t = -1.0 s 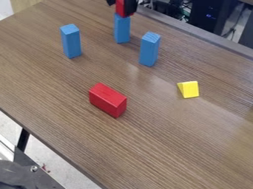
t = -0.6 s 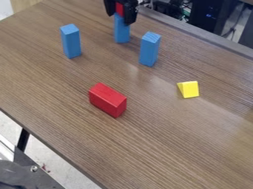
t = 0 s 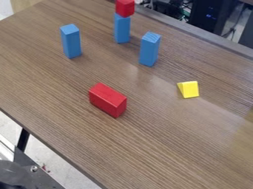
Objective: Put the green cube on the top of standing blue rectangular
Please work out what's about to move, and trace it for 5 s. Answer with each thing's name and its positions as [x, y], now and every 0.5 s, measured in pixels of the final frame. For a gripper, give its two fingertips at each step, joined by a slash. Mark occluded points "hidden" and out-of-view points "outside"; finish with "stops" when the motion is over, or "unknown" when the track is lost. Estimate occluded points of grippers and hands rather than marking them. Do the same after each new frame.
green cube: hidden hidden hidden hidden hidden hidden [252, 91] [241, 66] [206, 41] [185, 18] [176, 16]
black robot gripper: outside outside outside outside outside outside outside [228, 51]/[246, 67] [196, 35]/[217, 48] [172, 12]/[195, 22] [164, 11]/[186, 19]

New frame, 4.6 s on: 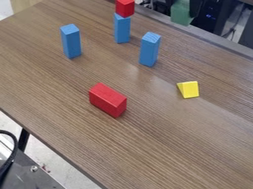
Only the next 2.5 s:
green cube: [183, 13] [175, 16] [167, 20] [162, 22] [157, 24] [154, 25]
black robot gripper: [170, 7]/[193, 17] [163, 12]/[184, 20] [156, 16]/[176, 24] [151, 19]/[170, 26] [147, 20]/[166, 28] [144, 21]/[163, 30]

